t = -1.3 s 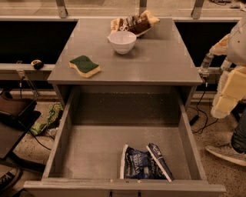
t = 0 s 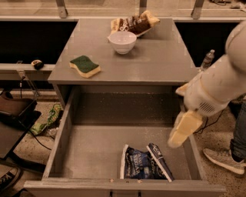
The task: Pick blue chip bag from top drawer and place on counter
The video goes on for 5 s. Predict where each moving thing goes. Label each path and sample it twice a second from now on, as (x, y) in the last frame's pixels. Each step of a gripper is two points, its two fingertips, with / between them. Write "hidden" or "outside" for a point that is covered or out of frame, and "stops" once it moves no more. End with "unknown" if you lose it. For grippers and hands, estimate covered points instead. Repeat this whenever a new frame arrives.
blue chip bag: (145, 164) (145, 164) (144, 165) (145, 166) (147, 165) (149, 165) (149, 162) (150, 159) (155, 149) (160, 128) (154, 92)
robot gripper: (173, 145)/(177, 92) (155, 164)/(163, 114) (145, 177)/(153, 132) (141, 183)/(148, 143) (140, 181)/(145, 147) (139, 179)/(142, 152) (138, 161)/(140, 155) (141, 153)/(143, 149) (145, 142)/(147, 139) (148, 122)/(149, 119) (142, 86)/(143, 81)

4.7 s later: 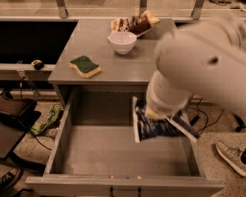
blue chip bag: (161, 121) (154, 80) (156, 47) (161, 14) (161, 6) (153, 32) (151, 47) (151, 58) (151, 62) (153, 65) (154, 67)
robot gripper: (148, 116)/(150, 112) (142, 74)/(143, 70) (141, 40)/(142, 36) (147, 6)/(148, 2) outside (150, 22)/(150, 18) (152, 39)/(152, 35) (155, 52)/(155, 47) (155, 55)/(155, 51) (153, 56)/(155, 50) (151, 62)/(164, 44)

